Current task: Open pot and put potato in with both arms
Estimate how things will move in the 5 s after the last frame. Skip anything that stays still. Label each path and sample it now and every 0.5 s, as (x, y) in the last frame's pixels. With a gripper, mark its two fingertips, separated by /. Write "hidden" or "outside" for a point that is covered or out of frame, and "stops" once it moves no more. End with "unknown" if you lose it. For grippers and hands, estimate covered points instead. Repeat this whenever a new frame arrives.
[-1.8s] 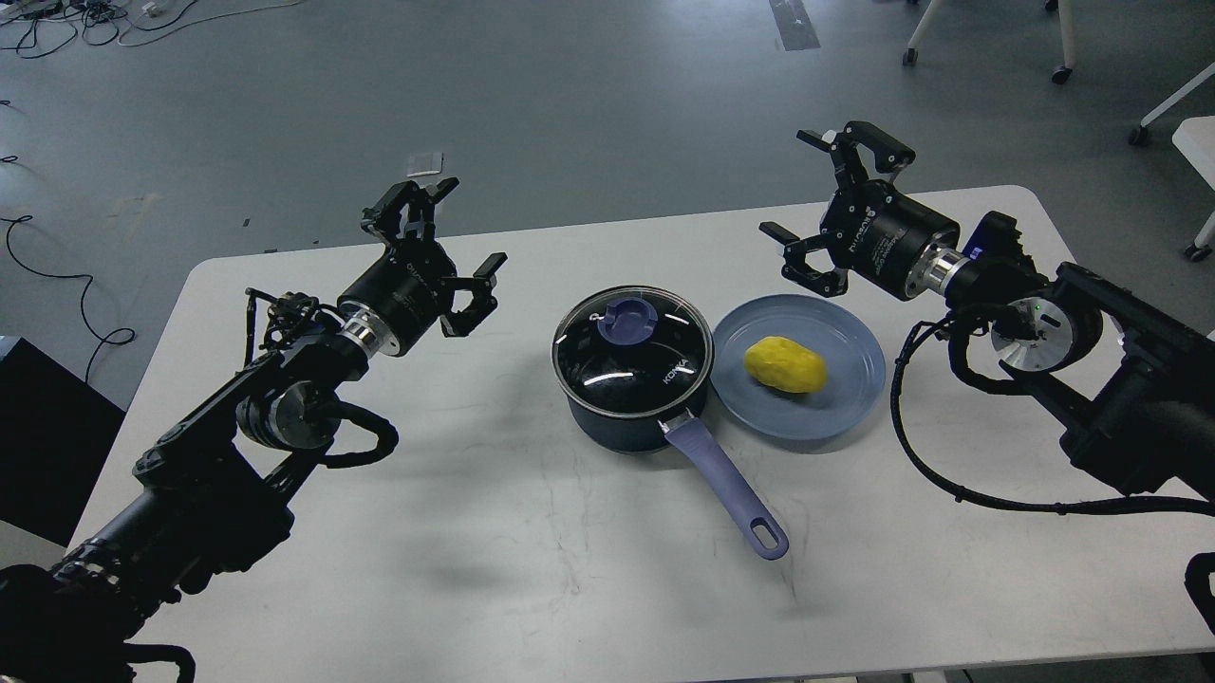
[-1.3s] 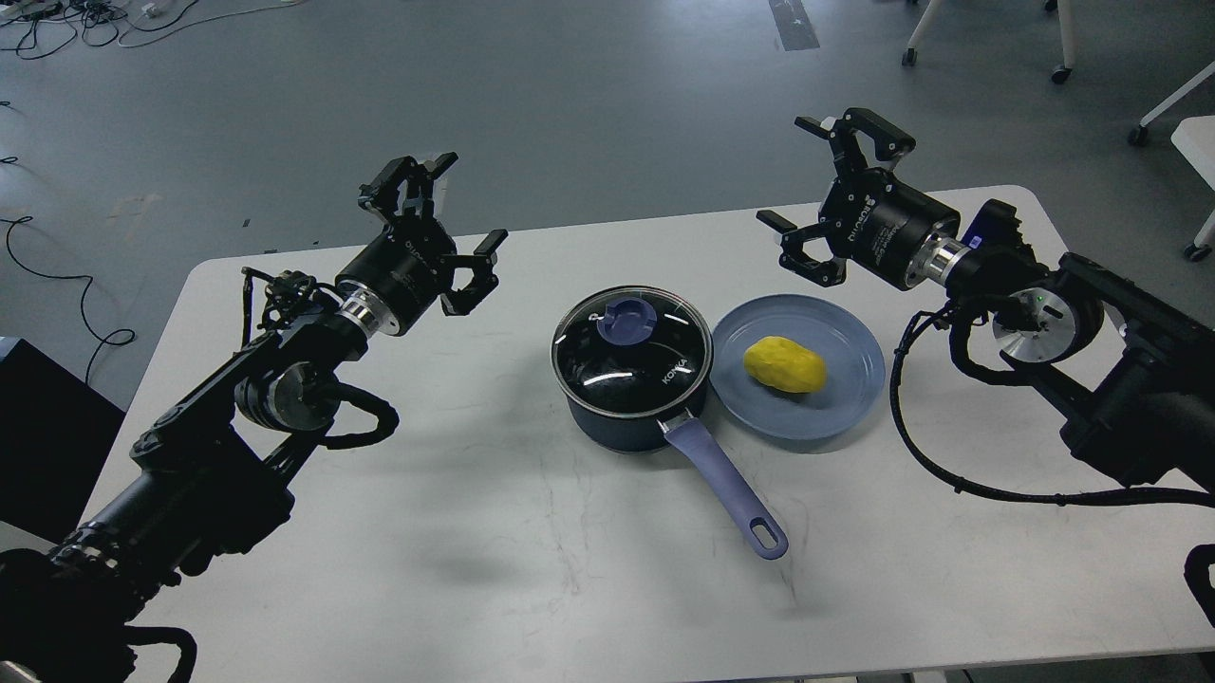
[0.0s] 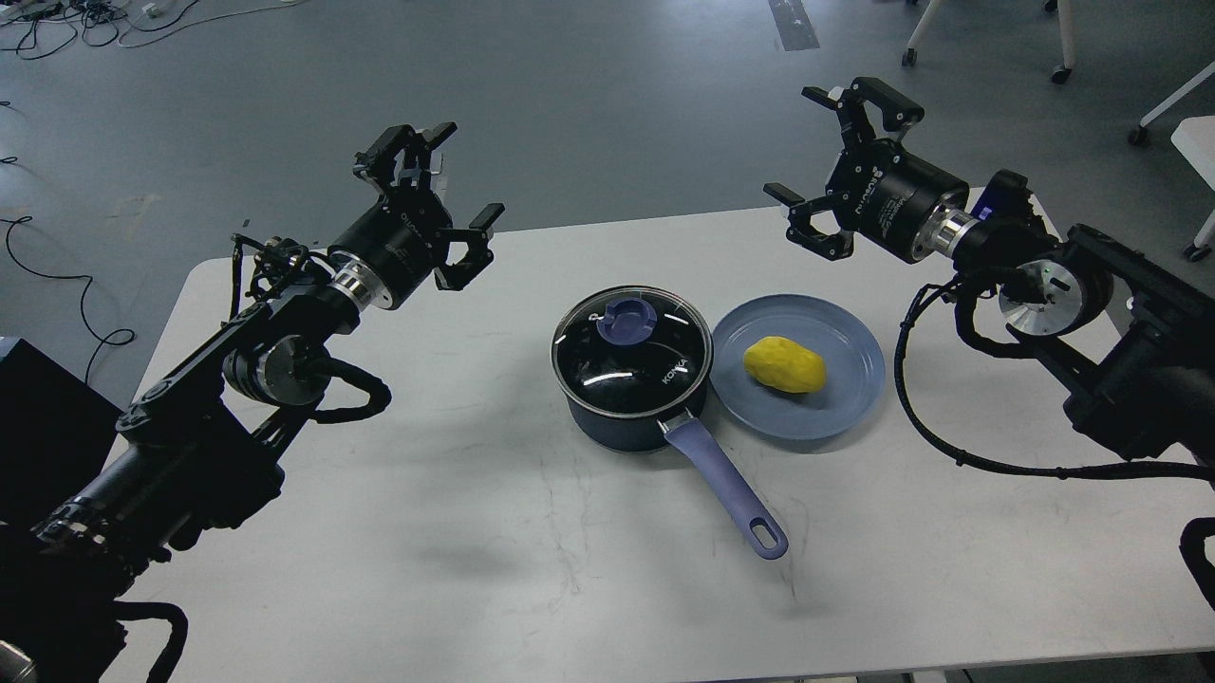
glass lid with blue knob: (630, 351) (630, 351) (630, 351) (630, 351) (630, 351) (630, 351) (630, 351) (630, 345) (625, 329) (532, 310) (442, 360)
robot's left gripper: (451, 123)/(500, 196) (451, 114)/(488, 188) (552, 120)/(504, 149) (711, 305)/(663, 237) (688, 344)/(644, 281) (670, 332)/(623, 277) (669, 369)/(625, 312) (659, 349)/(638, 322) (645, 334)/(628, 312) (575, 286)/(556, 266) (439, 349)/(418, 337)
robot's right gripper: (801, 88)/(762, 178) (811, 82)/(775, 172) (904, 74)/(862, 161) (961, 108)/(917, 188) (963, 118)/(919, 198) (962, 124)/(918, 203) stops

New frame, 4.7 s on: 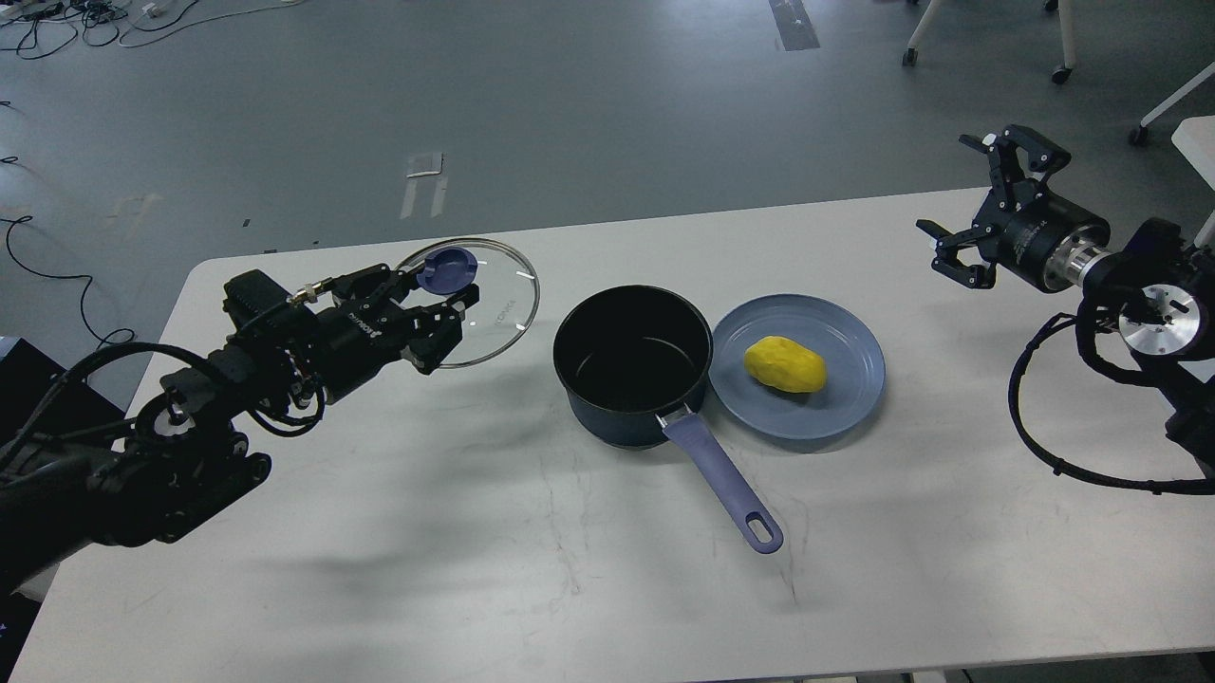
glass lid with blue knob: (467, 302) (423, 404) (423, 412) (423, 420) stops
yellow potato: (784, 364) (784, 364) (784, 364) (784, 364) (784, 364) (784, 364) (784, 364) (784, 364) (784, 364) (785, 358) (761, 311)
robot's left gripper: (492, 285)/(472, 269) (435, 385)/(413, 374) (438, 410)/(414, 399) (460, 426)/(405, 403) (395, 270)/(347, 282) (322, 19)/(337, 92) (379, 39)/(422, 130) (386, 67)/(430, 154) stops
robot's right gripper: (958, 138)/(916, 216) (957, 119)/(916, 199) (952, 117)/(912, 197) (962, 116)/(921, 197) (943, 119)/(906, 201) (891, 117)/(864, 201) (804, 155)/(826, 218) (767, 305)/(817, 286) (772, 364)/(815, 330) (769, 378)/(789, 359) (772, 349)/(777, 343)

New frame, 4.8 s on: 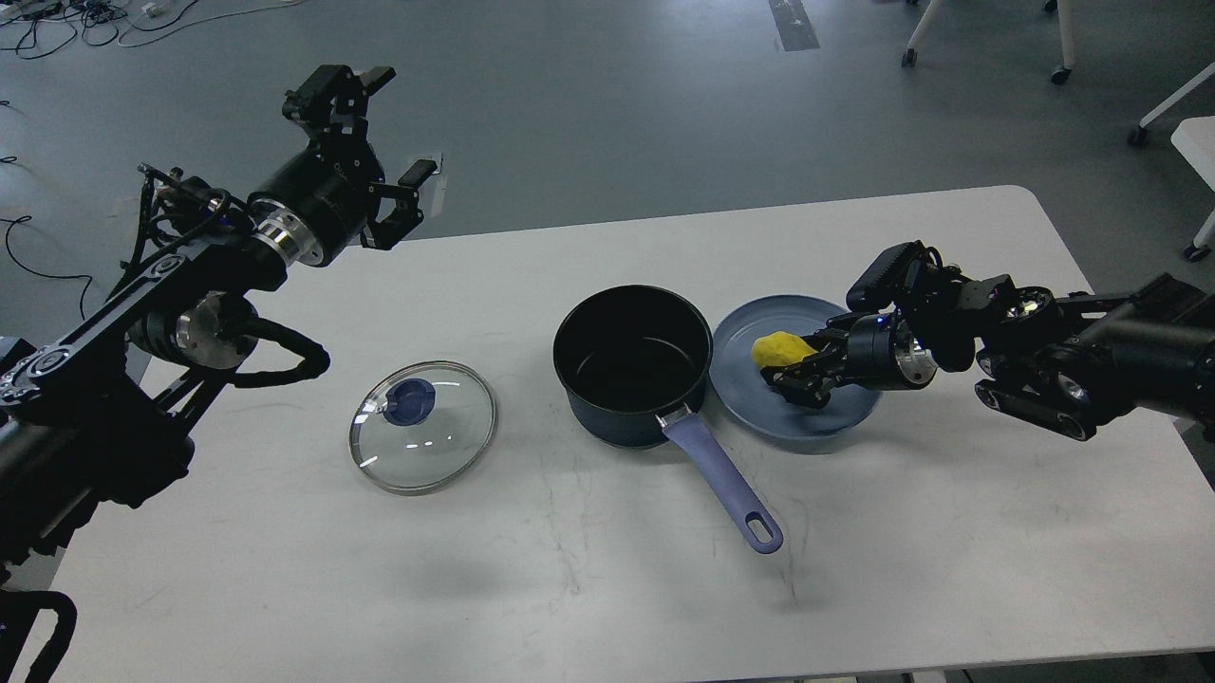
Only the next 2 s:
yellow potato: (788, 355) (703, 215) (668, 274) (634, 334) (615, 366)
robot's left gripper: (387, 67)/(430, 152) (384, 65)/(427, 151) (376, 54)/(423, 140) (373, 57)/(422, 142) (385, 135)/(439, 208)
robot's right gripper: (777, 377)/(783, 371) (728, 238)/(734, 230) (603, 359)/(636, 299) (543, 137)/(598, 153) (694, 54)/(669, 143)

